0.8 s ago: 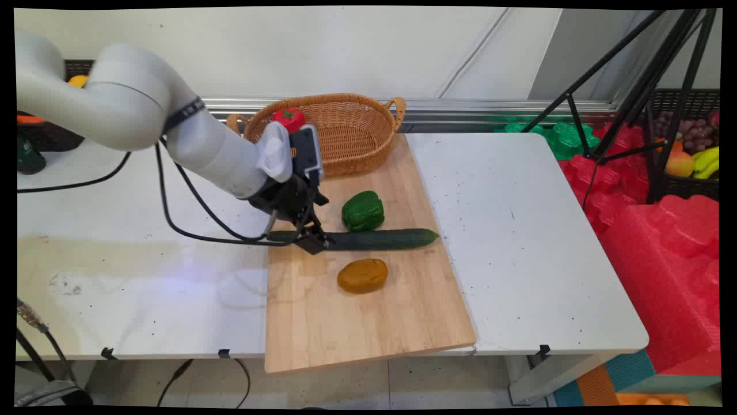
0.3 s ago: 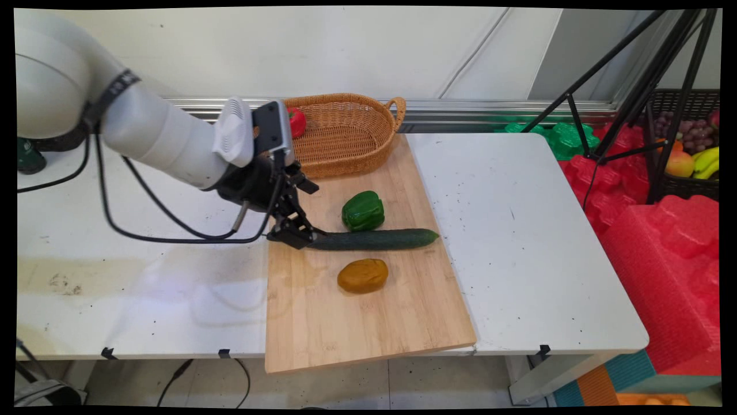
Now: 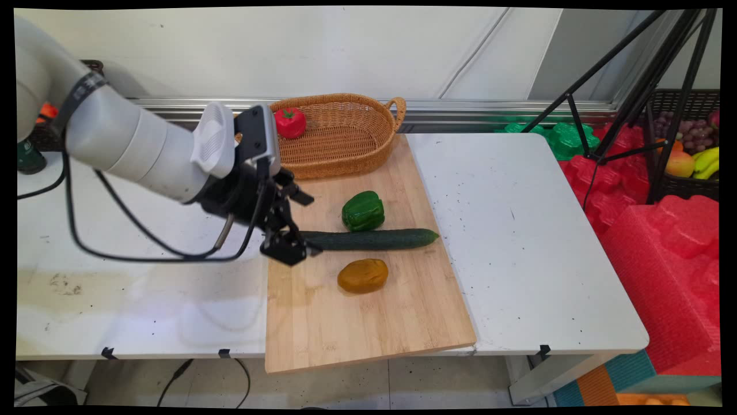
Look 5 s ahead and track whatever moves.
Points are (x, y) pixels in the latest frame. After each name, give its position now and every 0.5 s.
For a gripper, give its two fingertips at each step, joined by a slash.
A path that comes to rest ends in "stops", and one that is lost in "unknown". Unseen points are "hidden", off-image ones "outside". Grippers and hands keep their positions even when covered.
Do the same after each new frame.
brown potato: (363, 276) (363, 276) (363, 276) (363, 276) (363, 276) (364, 238) (366, 201) (364, 148) (350, 77) (331, 59) (333, 90)
black robot gripper: (320, 250)/(313, 201) (335, 269)/(325, 216) (357, 276)/(344, 227) (368, 285)/(355, 244) (372, 292)/(362, 257) (373, 255)/(362, 222) (375, 218)/(362, 186) (373, 164)/(359, 135) (361, 88)/(347, 67) (343, 66)/(330, 50) (341, 98)/(330, 82)

